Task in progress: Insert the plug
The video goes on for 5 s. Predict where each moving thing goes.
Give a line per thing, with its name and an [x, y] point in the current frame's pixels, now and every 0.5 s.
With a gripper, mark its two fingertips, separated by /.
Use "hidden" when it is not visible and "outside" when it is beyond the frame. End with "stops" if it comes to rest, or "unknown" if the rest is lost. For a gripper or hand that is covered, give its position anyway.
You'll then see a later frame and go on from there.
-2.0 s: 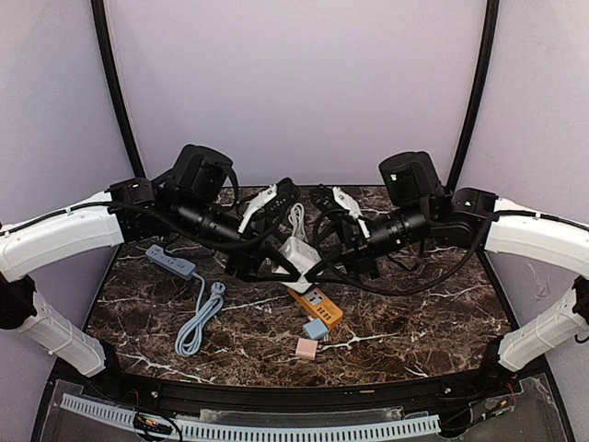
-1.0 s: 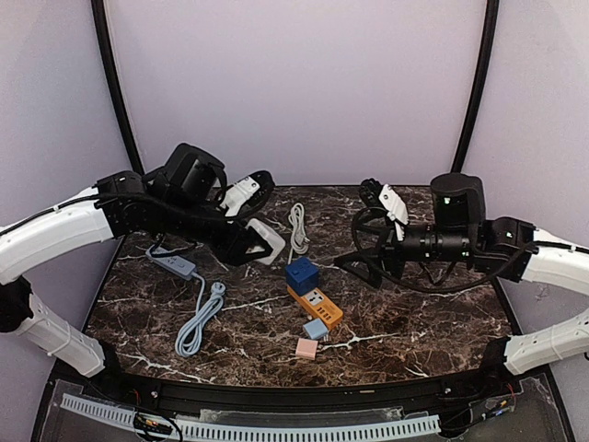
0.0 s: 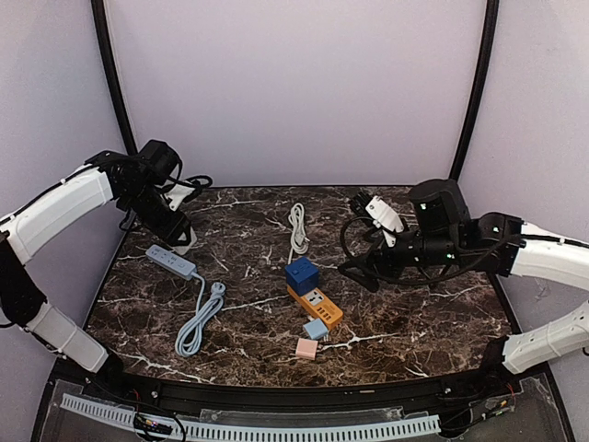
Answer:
white cube adapter: [181, 239] [168, 247] [164, 248] [162, 248] [165, 249] stops
robot's left gripper: [171, 231]/[186, 242] [159, 242]/[174, 250] [162, 245]/[174, 251] [157, 246]/[169, 251] [159, 246]/[171, 251] [161, 246]/[173, 251] [161, 246]/[173, 251] stops
robot's right gripper: [340, 268]/[364, 238] [331, 265]/[357, 238] [330, 266]/[356, 241] [331, 264]/[359, 243] [328, 272]/[357, 250] [328, 274]/[357, 252] [325, 280]/[354, 257] stops

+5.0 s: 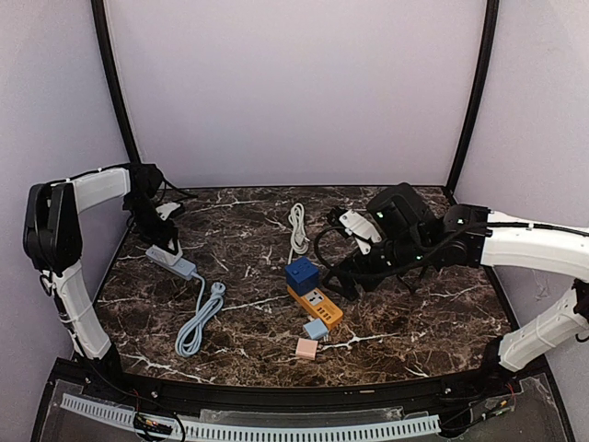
white cube adapter: [168, 251] [169, 253] [169, 253] [170, 253] [178, 250] [198, 250] [219, 252] [226, 252] [231, 251] [232, 251] hidden
light blue power strip with cord: [171, 262] [171, 262] [171, 262] [172, 262] [179, 259] [198, 258] [218, 260] [226, 260] [230, 260] stops
robot's left gripper: [163, 249]/[176, 253] [163, 250]/[175, 257] [164, 252]/[177, 258] [165, 252]/[178, 257] [173, 249]/[188, 251] [193, 251]/[211, 252] [217, 253]/[236, 255] [221, 251]/[244, 255] [217, 233]/[251, 239] [201, 207]/[235, 217] [271, 261]/[290, 285]
robot's right gripper: [324, 283]/[352, 259] [324, 286]/[351, 260] [325, 287]/[352, 260] [325, 286]/[353, 260] [325, 288]/[353, 262] [330, 290]/[358, 264] [333, 292]/[361, 266] [337, 296]/[366, 272] [336, 288]/[368, 267] [334, 256]/[370, 247] [360, 246]/[399, 246]

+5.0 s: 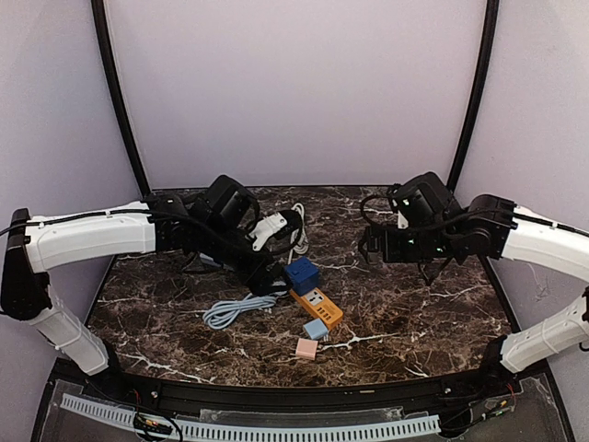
small light blue plug: [316, 329] [316, 329] [317, 330] [317, 329] [316, 326] [316, 326] [316, 323] [315, 318] [323, 300] [326, 285] [330, 272]
robot's left gripper: [271, 261]/[290, 285] [306, 297]/[316, 320] [307, 312]/[313, 329] [308, 312]/[316, 331] [305, 320]/[312, 339] [305, 325]/[311, 338] [305, 324]/[312, 337] [304, 317]/[310, 331] [312, 299]/[318, 314] [315, 284]/[322, 299] [322, 268]/[327, 282]
robot's right gripper: [360, 246]/[399, 246] [371, 235]/[410, 238] [380, 234]/[419, 238] [384, 235]/[423, 241] [382, 239]/[421, 245] [385, 240]/[423, 249] [387, 249]/[425, 258] [380, 269]/[418, 275] [373, 276]/[409, 285] [378, 269]/[409, 286] [357, 261]/[383, 276]

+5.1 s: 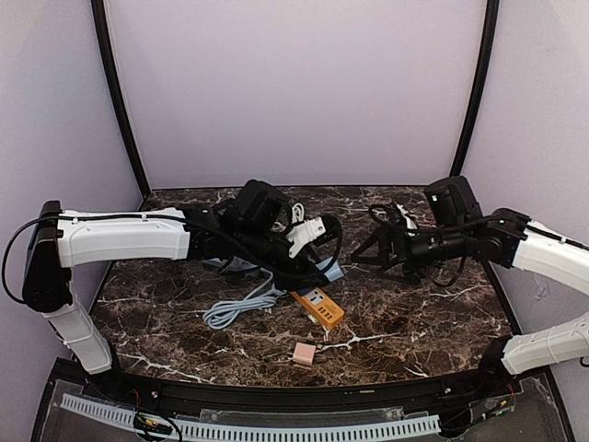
small light blue plug: [330, 270] [337, 270] [343, 267] [346, 267] [347, 266] [346, 265] [347, 260] [352, 249] [349, 253] [336, 272] [327, 284]
robot's left gripper: [322, 268]/[327, 283] [330, 265]/[333, 281] [336, 262]/[339, 278] [339, 264]/[342, 279] [339, 262]/[342, 277] [339, 261]/[343, 278] [338, 241]/[348, 278] [308, 207]/[329, 244] [242, 199]/[276, 226] [186, 221]/[220, 247] [180, 227]/[214, 253]
robot's right gripper: [353, 258]/[376, 274] [345, 253]/[365, 272] [343, 256]/[360, 273] [341, 258]/[353, 271] [345, 262]/[352, 269] [345, 263]/[351, 269] [348, 259]/[354, 263] [353, 246]/[359, 248] [352, 254]/[359, 254] [331, 288]/[339, 285] [327, 288]/[334, 284]

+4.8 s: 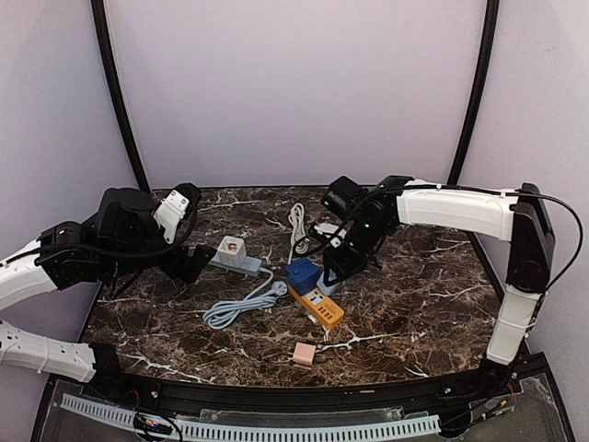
robot's left gripper: [181, 225]/[215, 251] [179, 229]/[213, 256] [176, 234]/[209, 262] [177, 238]/[210, 266] [178, 238]/[210, 266] [179, 239]/[211, 266] [184, 242]/[216, 270] [189, 241]/[220, 270] [189, 241]/[221, 270] [193, 240]/[222, 272] [220, 256]/[239, 295]
robot's right gripper: [327, 284]/[334, 280] [324, 288]/[331, 285] [321, 288]/[328, 284] [321, 289]/[329, 285] [320, 290]/[328, 285] [319, 291]/[327, 286] [317, 294]/[325, 288] [317, 294]/[324, 288] [317, 293]/[325, 288] [316, 296]/[333, 283] [325, 282]/[355, 267]

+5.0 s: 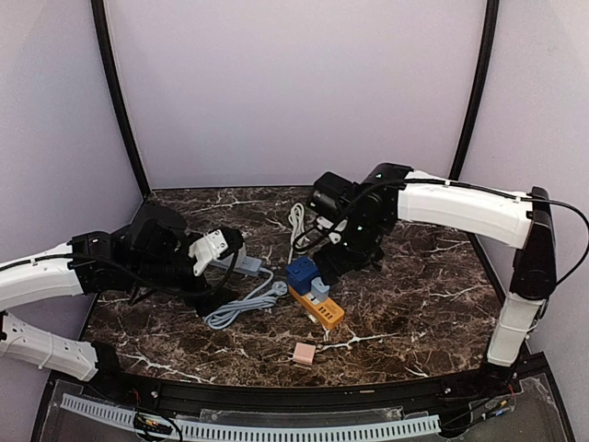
small pink plug: [304, 354] [304, 354] [304, 354] [304, 354] [304, 354] hidden hidden hidden [317, 274] [295, 202] [288, 183]
robot's left gripper: [220, 256]/[239, 295] [273, 292]/[269, 330] [303, 329]/[292, 360] [305, 335]/[297, 363] [312, 337]/[305, 366] [315, 340]/[308, 366] [312, 346]/[308, 362] [320, 336]/[317, 353] [321, 256]/[324, 275] [295, 190]/[301, 205] [284, 162]/[287, 173]
robot's right gripper: [325, 282]/[355, 267] [344, 287]/[379, 275] [353, 285]/[388, 276] [354, 286]/[389, 276] [353, 286]/[388, 277] [353, 288]/[387, 278] [353, 291]/[387, 281] [360, 285]/[395, 276] [364, 245]/[395, 249] [329, 220]/[343, 233] [315, 173]/[318, 192]

